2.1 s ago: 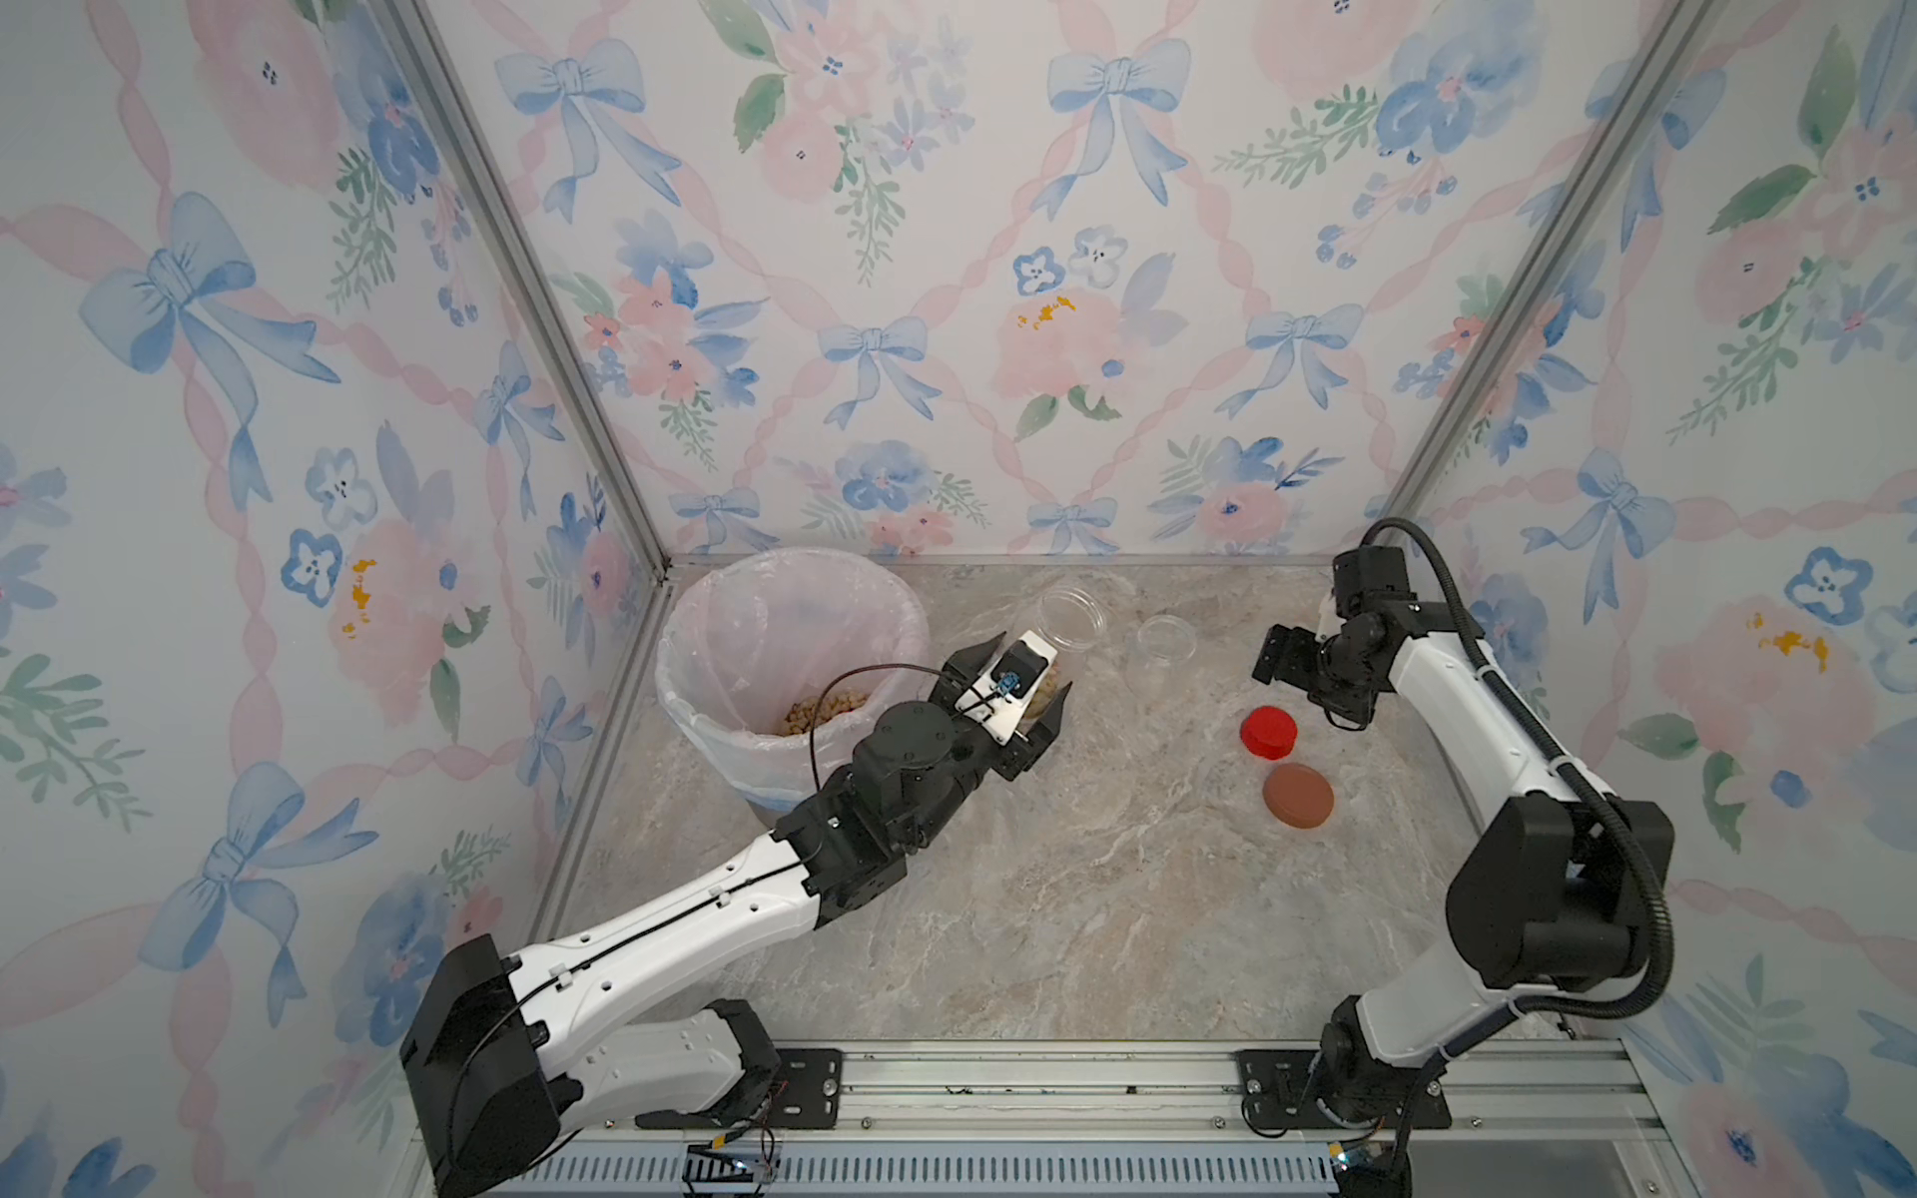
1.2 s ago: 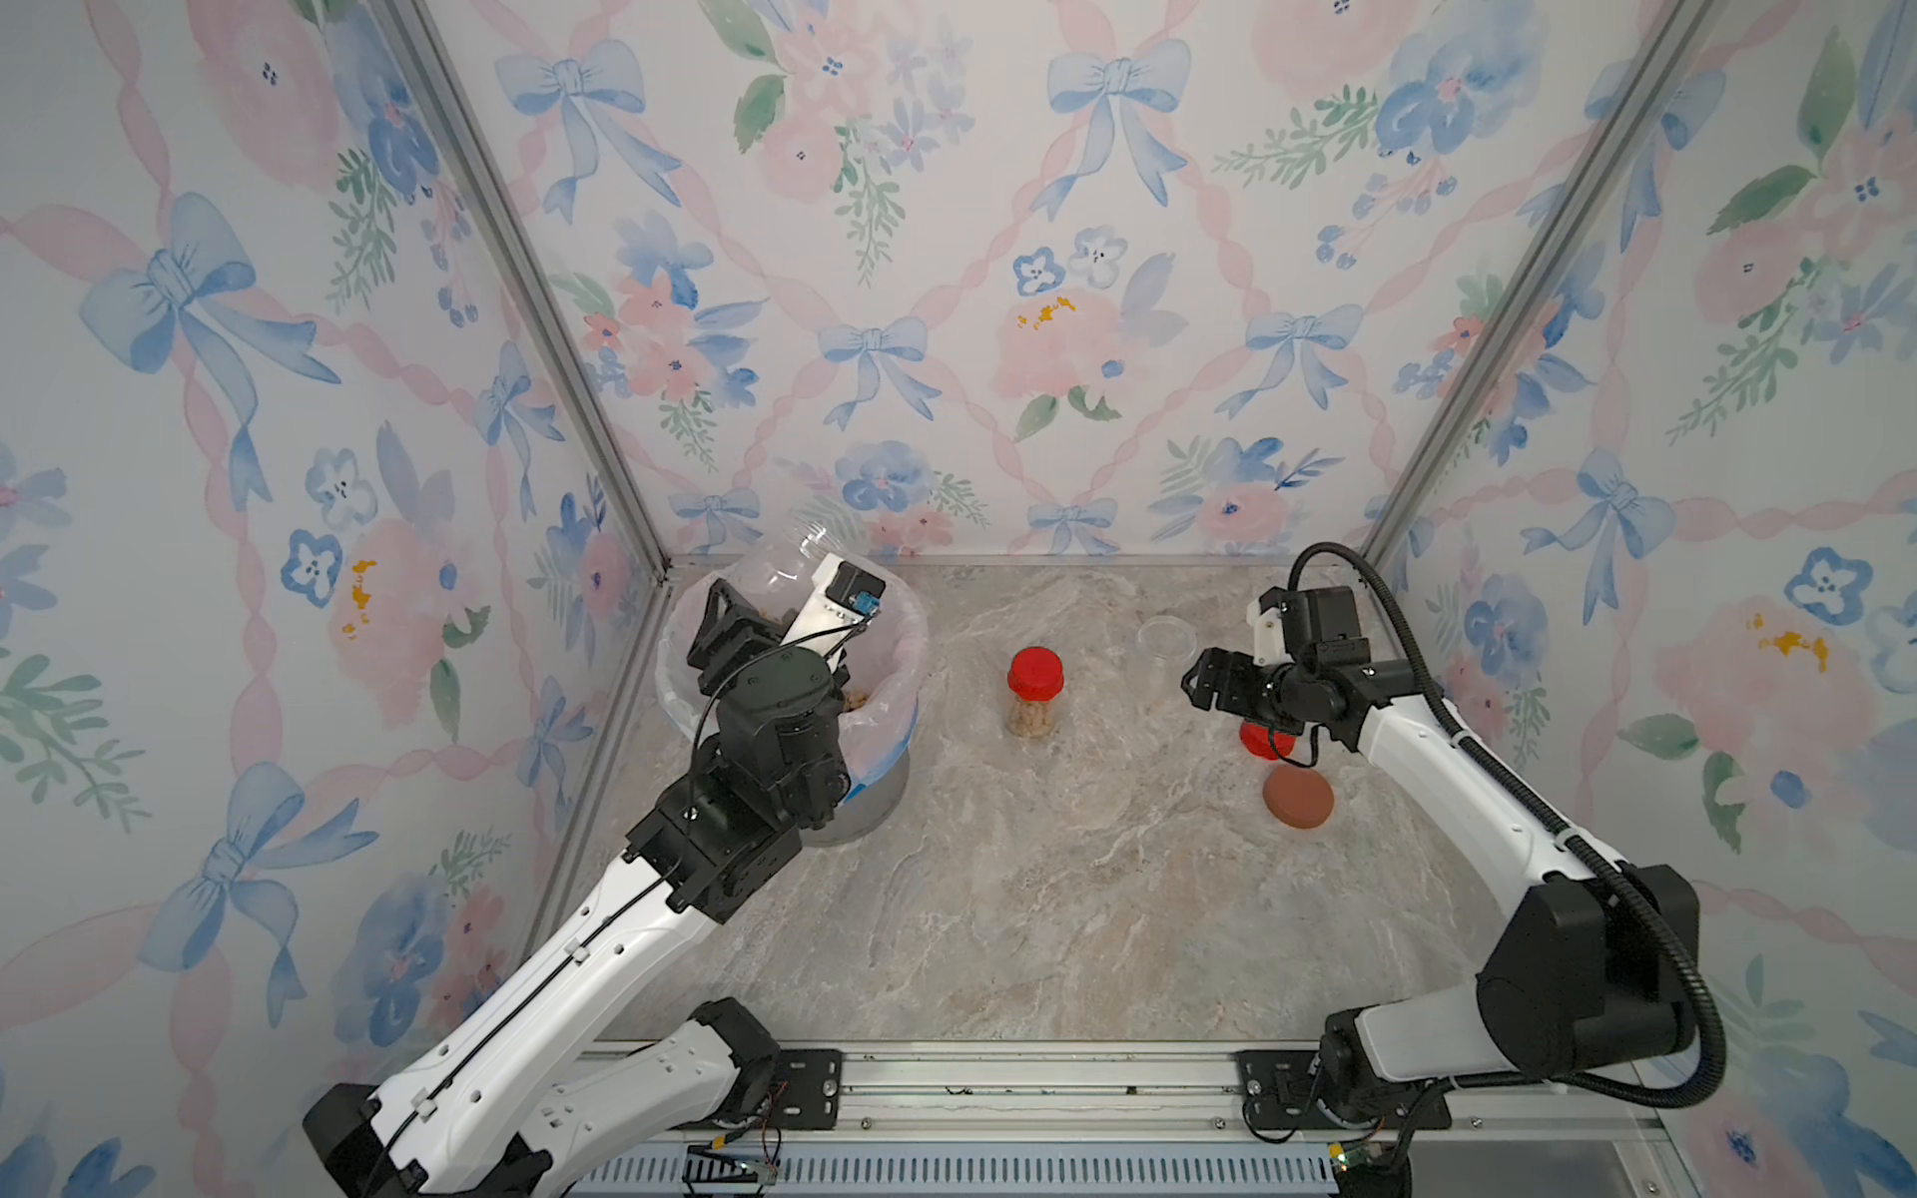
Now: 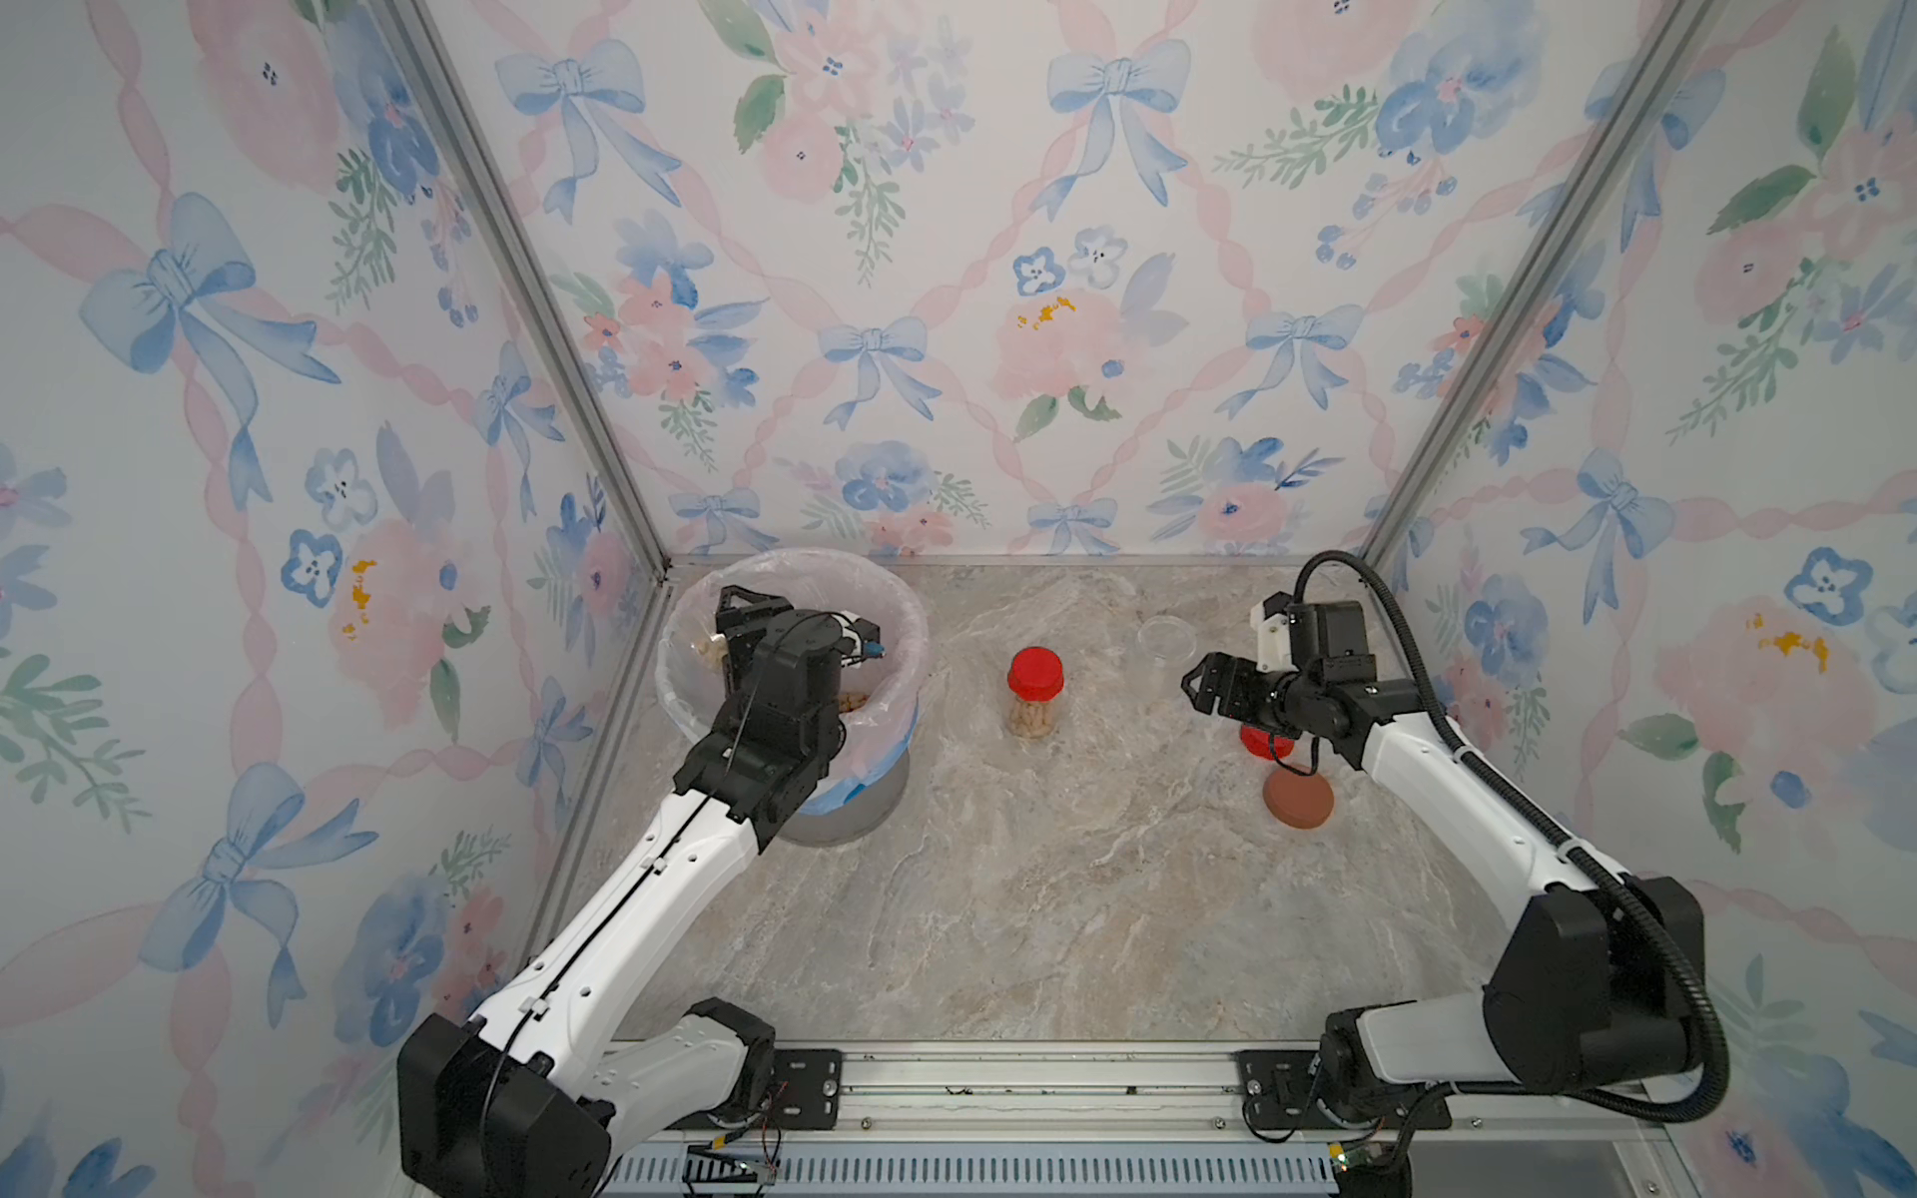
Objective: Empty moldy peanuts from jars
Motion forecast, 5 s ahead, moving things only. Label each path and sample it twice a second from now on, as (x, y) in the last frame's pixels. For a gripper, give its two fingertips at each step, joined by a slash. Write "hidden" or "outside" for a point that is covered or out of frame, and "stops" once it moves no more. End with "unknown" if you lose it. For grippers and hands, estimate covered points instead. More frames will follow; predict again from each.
clear lidless jar: (770, 632) (776, 647) (780, 658) (781, 661) (791, 637) (887, 575) (1053, 636) (1084, 666) (1102, 692) (1122, 704) (1133, 707)
robot's left gripper: (731, 592)/(738, 647) (745, 591)/(744, 647) (726, 600)/(728, 658) (726, 599)/(726, 657) (730, 594)/(730, 651) (855, 515)/(901, 570) (1021, 623)/(1075, 667) (1047, 659)/(1100, 703) (1075, 686)/(1125, 733) (1079, 689)/(1128, 737) (1094, 703)/(1140, 752)
robot's right gripper: (1186, 682)/(1243, 700) (1185, 674)/(1241, 693) (1182, 668)/(1237, 687) (1174, 668)/(1229, 686) (1168, 666)/(1224, 683) (1149, 658)/(1197, 672) (1181, 695)/(1218, 695) (1121, 723)/(1167, 704) (1089, 704)/(1138, 683) (1069, 693)/(1112, 674) (1087, 699)/(1127, 685)

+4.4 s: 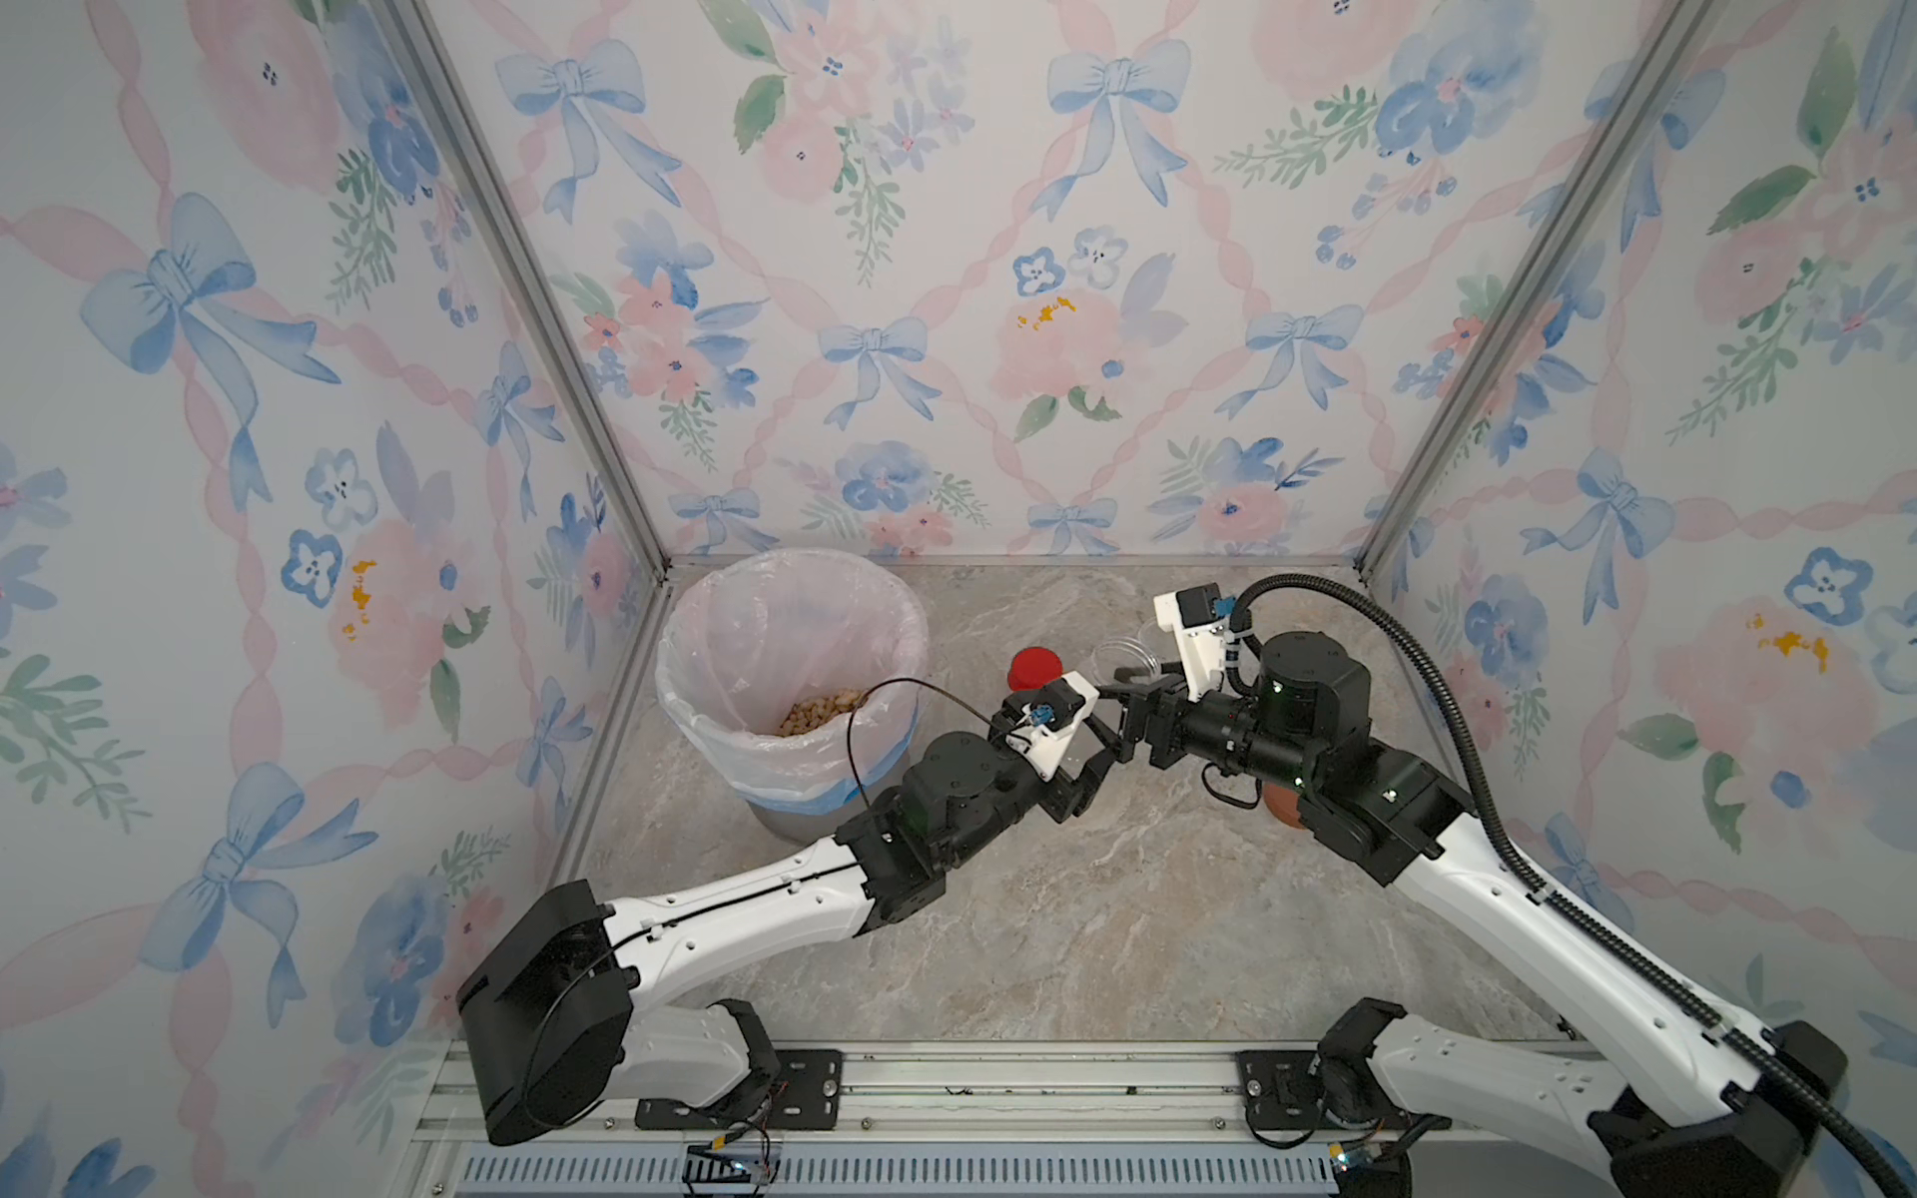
clear lidless jar: (1120, 704) (1129, 704) (1150, 722) (1155, 734) (1141, 730) stops
robot's left gripper: (1078, 689)/(1127, 737) (1089, 699)/(1137, 747) (1106, 724)/(1161, 797) (1090, 769)/(1140, 850) (1005, 764)/(1071, 830) (988, 758)/(1058, 818) (983, 759)/(1054, 814) (972, 754)/(1046, 805) stops
robot's right gripper: (1069, 695)/(1114, 676) (1082, 696)/(1121, 681) (1108, 707)/(1156, 699) (1135, 719)/(1189, 717) (1112, 729)/(1163, 726) (1107, 730)/(1156, 729) (1097, 735)/(1166, 735) (1099, 717)/(1172, 714) (1070, 666)/(1145, 656) (1012, 674)/(1079, 656) (1003, 678)/(1068, 660)

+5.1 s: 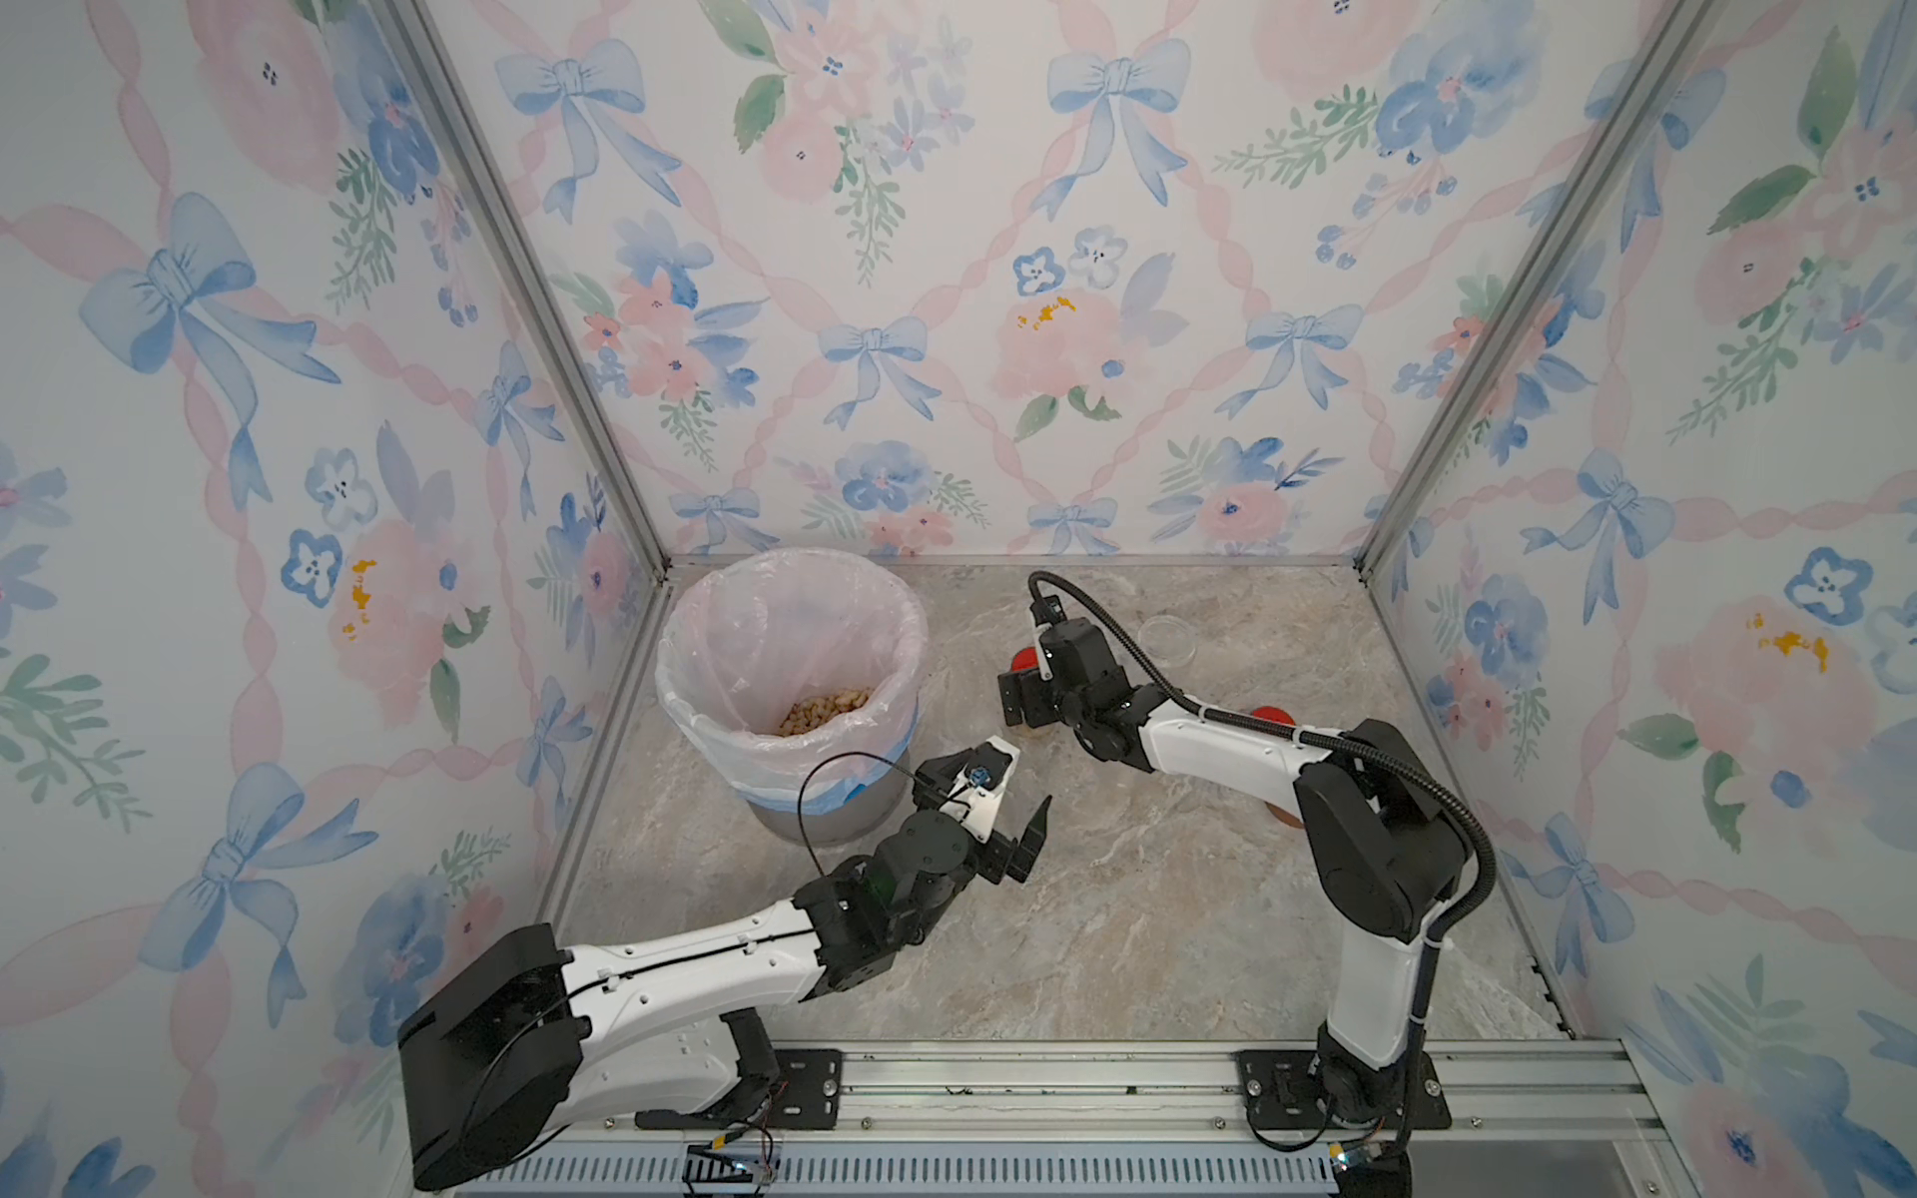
clear peanut jar: (1033, 704) (1033, 704) (1033, 704) (1053, 684) (1089, 657) (1086, 685) (1081, 693) stops
red screw lid: (1033, 671) (1033, 671) (1033, 671) (1061, 651) (1112, 615) (1113, 645) (1107, 651) stops
robot's left gripper: (972, 753)/(1047, 799) (966, 750)/(1042, 795) (959, 742)/(1035, 785) (973, 743)/(1043, 795) (1008, 684)/(1076, 741) (1034, 671)/(1098, 733) (1040, 664)/(1105, 724) (1046, 667)/(1103, 722) (1051, 672)/(1099, 719) stops
robot's right gripper: (1003, 682)/(1067, 664) (1002, 679)/(1063, 664) (1006, 684)/(1052, 672) (1017, 675)/(1064, 666) (1069, 627)/(1115, 627) (1058, 666)/(1101, 666) (1058, 670)/(1100, 669) (1058, 672)/(1099, 671) (1060, 668)/(1100, 669) (1056, 659)/(1103, 670) (1057, 617)/(1108, 634)

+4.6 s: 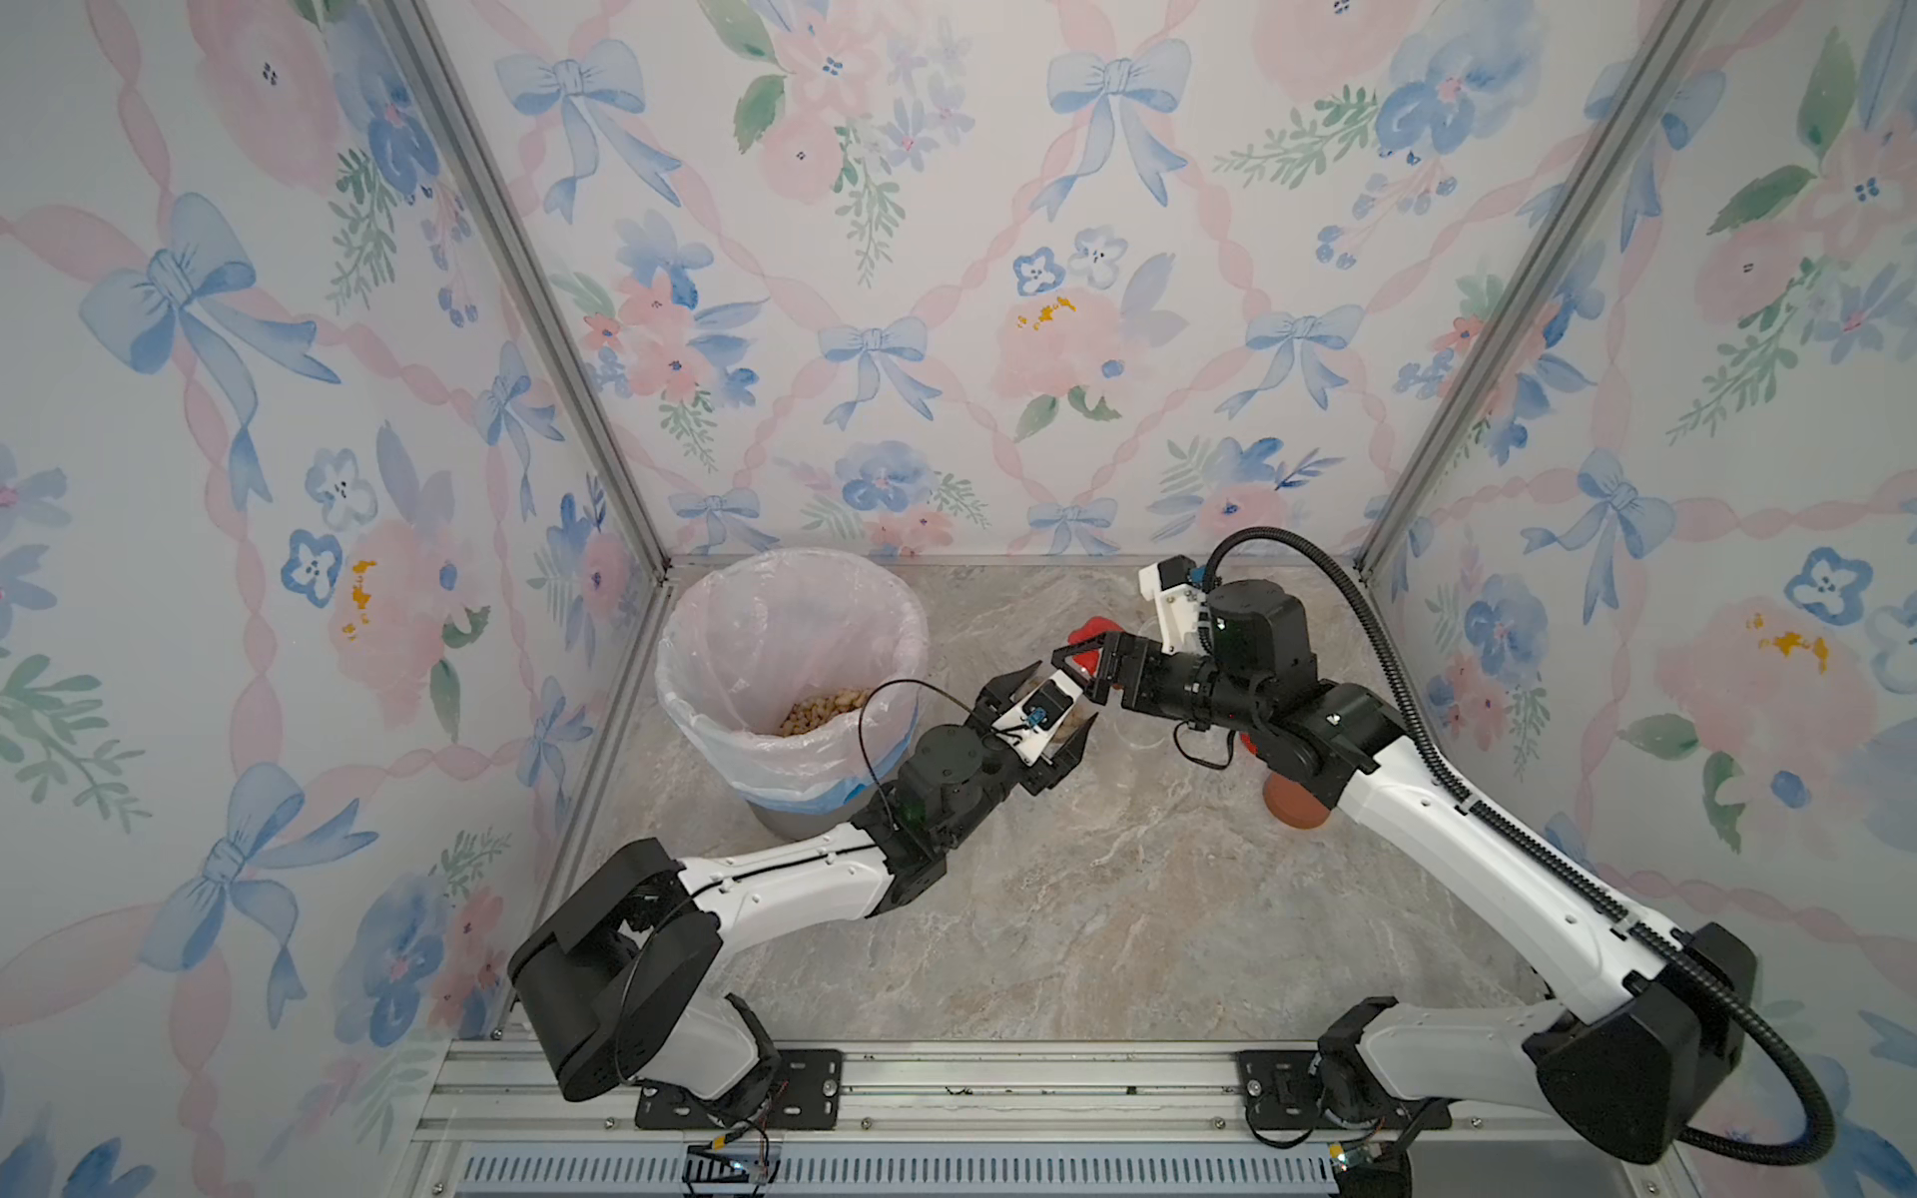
clear peanut jar: (1069, 686) (1068, 697) (1066, 706) (1071, 714) (1075, 720) (1075, 722) (1075, 722) (1063, 725) (1042, 734) stops
red screw lid: (1096, 644) (1104, 661) (1110, 675) (1117, 687) (1124, 697) (1126, 701) (1126, 701) (1114, 701) (1090, 701) (1091, 710) (1105, 721)
robot's left gripper: (1043, 668)/(1091, 715) (1037, 674)/(1084, 721) (1038, 681)/(1082, 730) (1040, 685)/(1081, 734) (1045, 692)/(1084, 742) (1046, 696)/(1083, 746) (1045, 695)/(1083, 746) (1037, 697)/(1076, 748) (1025, 713)/(1070, 770) (1022, 719)/(1067, 776) (1037, 723)/(1078, 784)
robot's right gripper: (1054, 657)/(1104, 670) (1062, 605)/(1113, 624) (1139, 628)/(1181, 658) (1120, 672)/(1162, 700) (1108, 679)/(1152, 701) (1106, 685)/(1154, 705) (1105, 687)/(1152, 706) (1099, 698)/(1133, 708) (1089, 719)/(1105, 691) (1087, 728)/(1101, 691) (1116, 708)/(1133, 662)

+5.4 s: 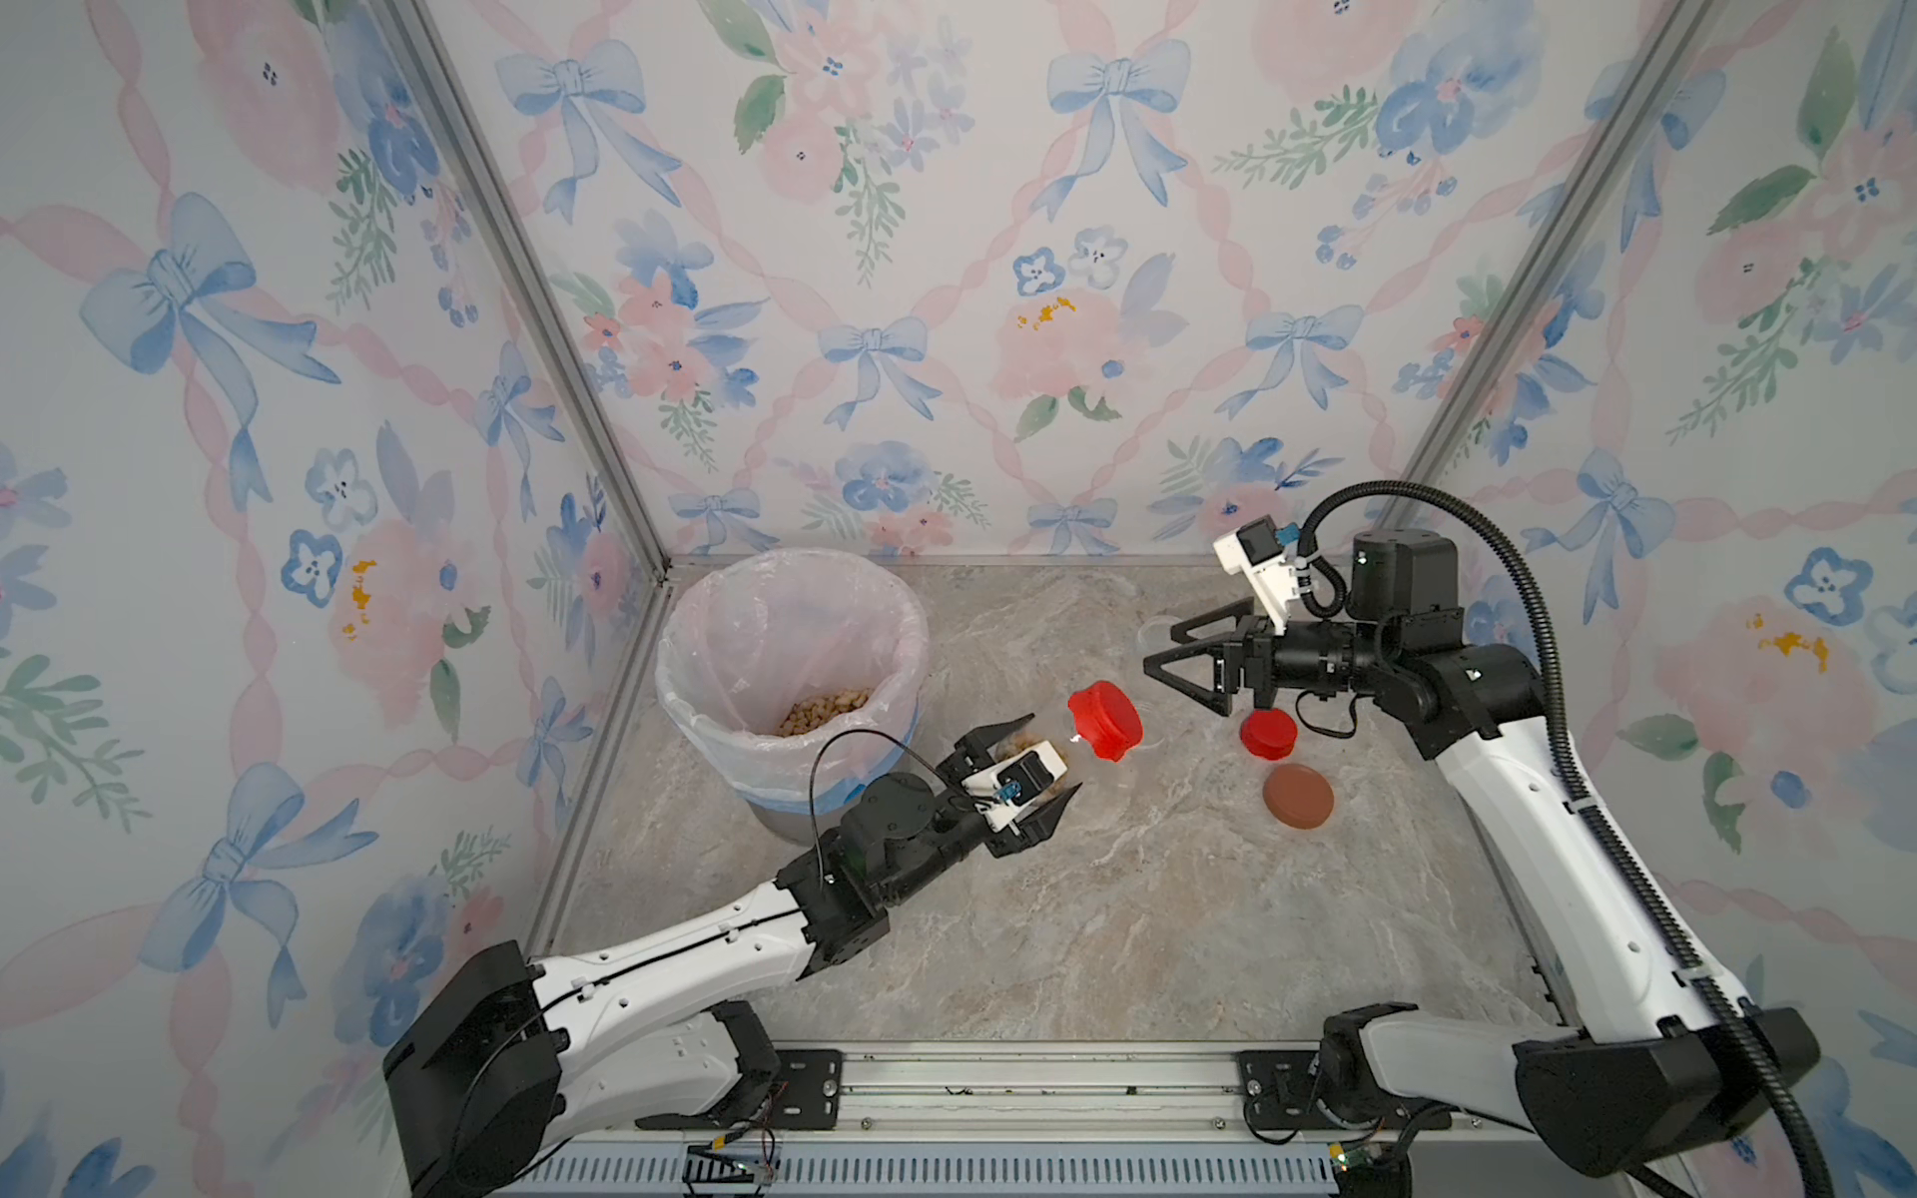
robot's right gripper: (1147, 664)/(1172, 634) (1187, 601)/(1213, 642) (1107, 654)/(1148, 697) (1069, 686)/(1113, 722) (1071, 703)/(1106, 716) (1071, 727)/(1087, 709) (1077, 742)/(1089, 709) (1109, 735)/(1120, 699) (1119, 642)/(1146, 668) (1096, 674)/(1141, 708) (1073, 687)/(1118, 718)

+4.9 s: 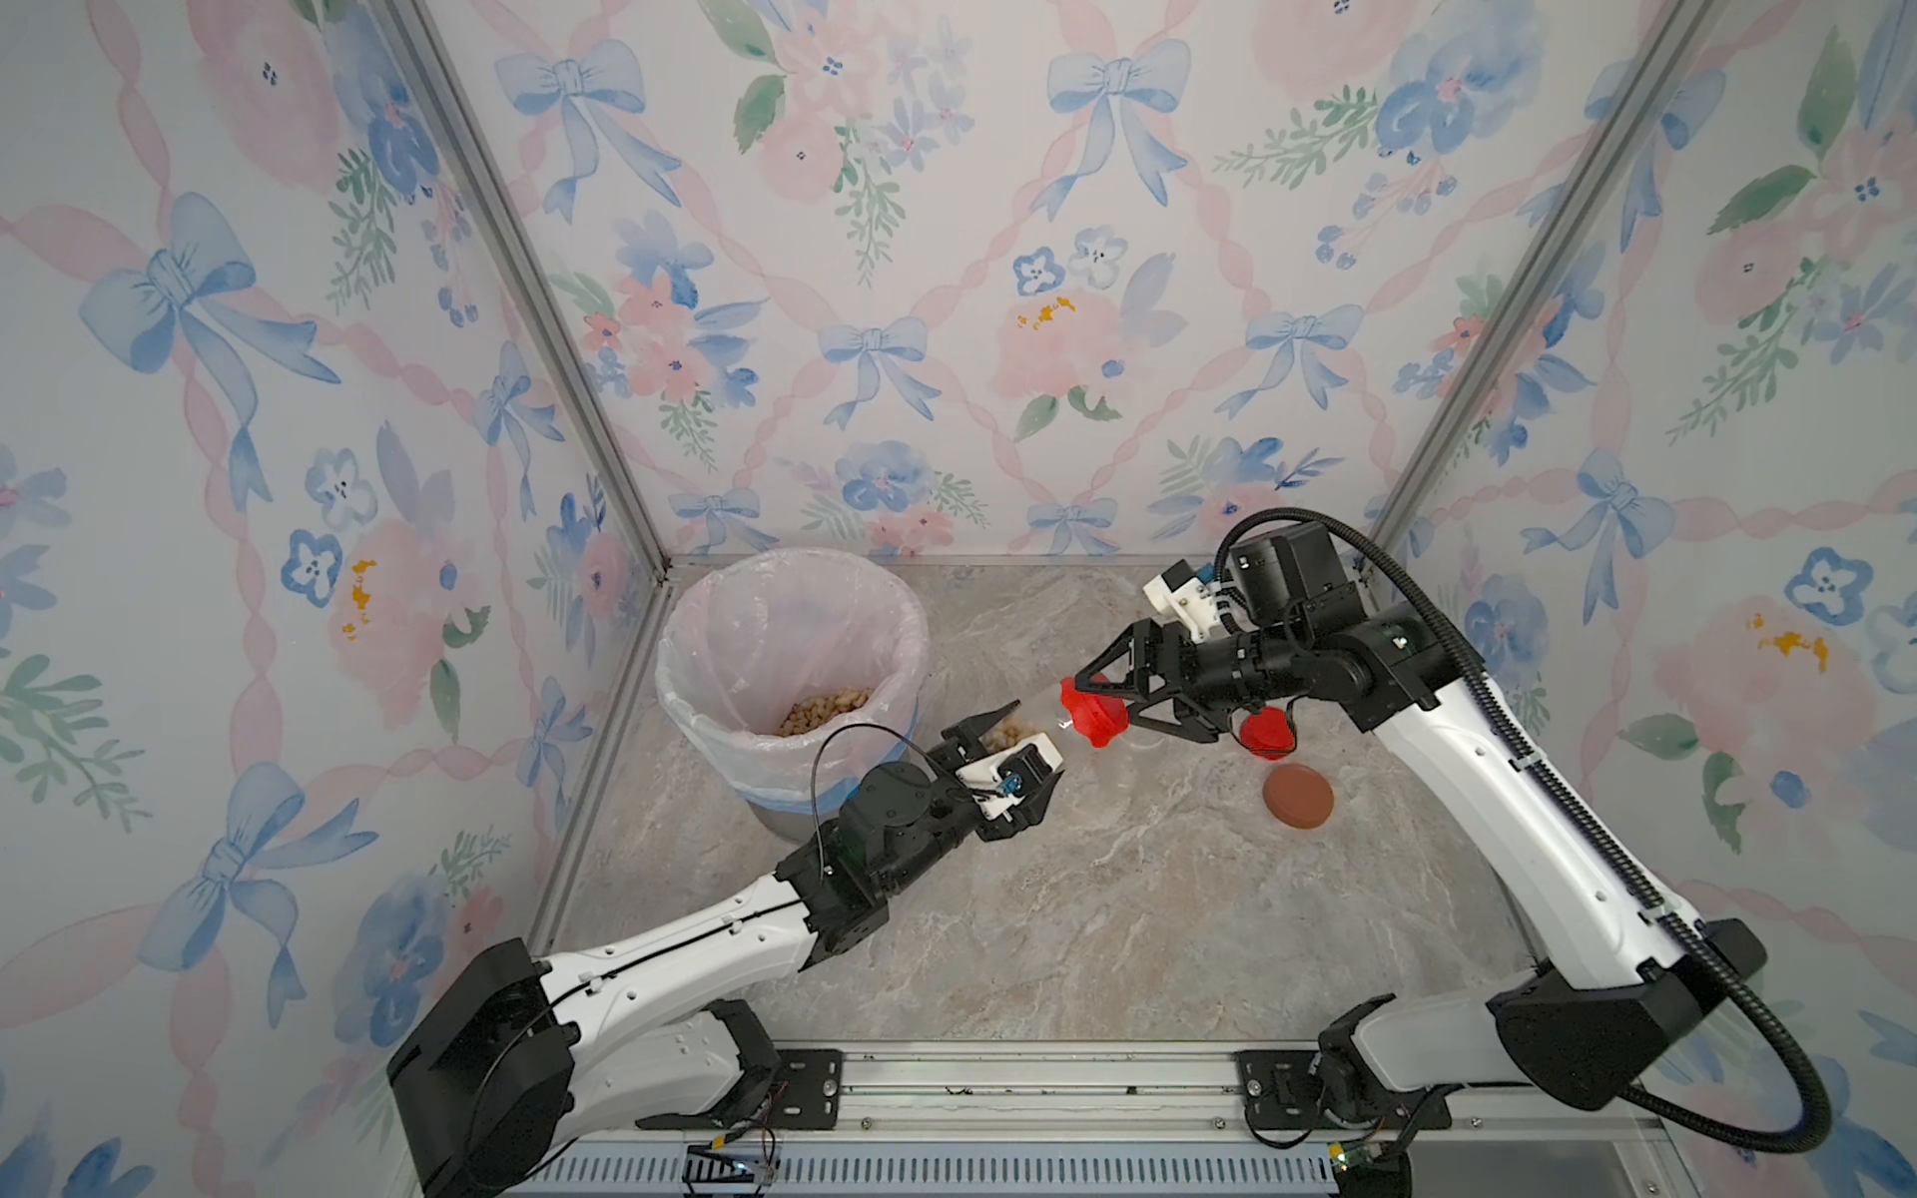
clear peanut jar: (1042, 734) (1042, 731) (1040, 729) (1041, 729) (1045, 733) (1039, 728) (1039, 728) (1039, 726) (1039, 724) (1009, 691) (947, 621)
red screw lid: (1093, 707) (1093, 704) (1093, 700) (1101, 692) (1118, 668) (1198, 670) (1243, 773) (1237, 797) (1231, 821) stops
robot's left gripper: (1019, 706)/(1059, 764) (1017, 705)/(1058, 763) (1019, 702)/(1060, 760) (1027, 700)/(1068, 761) (1026, 710)/(1064, 771) (1016, 701)/(1055, 761) (1015, 701)/(1055, 761) (1015, 700)/(1055, 760) (1014, 699)/(1054, 759) (1010, 685)/(1053, 746) (942, 604)/(1001, 656)
robot's right gripper: (1078, 683)/(1123, 715) (1071, 701)/(1109, 722) (1079, 703)/(1108, 701) (1100, 716)/(1112, 689) (1115, 691)/(1122, 666) (1188, 674)/(1215, 674) (1221, 770)/(1264, 790) (1216, 801)/(1266, 819) (1205, 813)/(1261, 831) (1199, 813)/(1267, 832) (1215, 780)/(1287, 801)

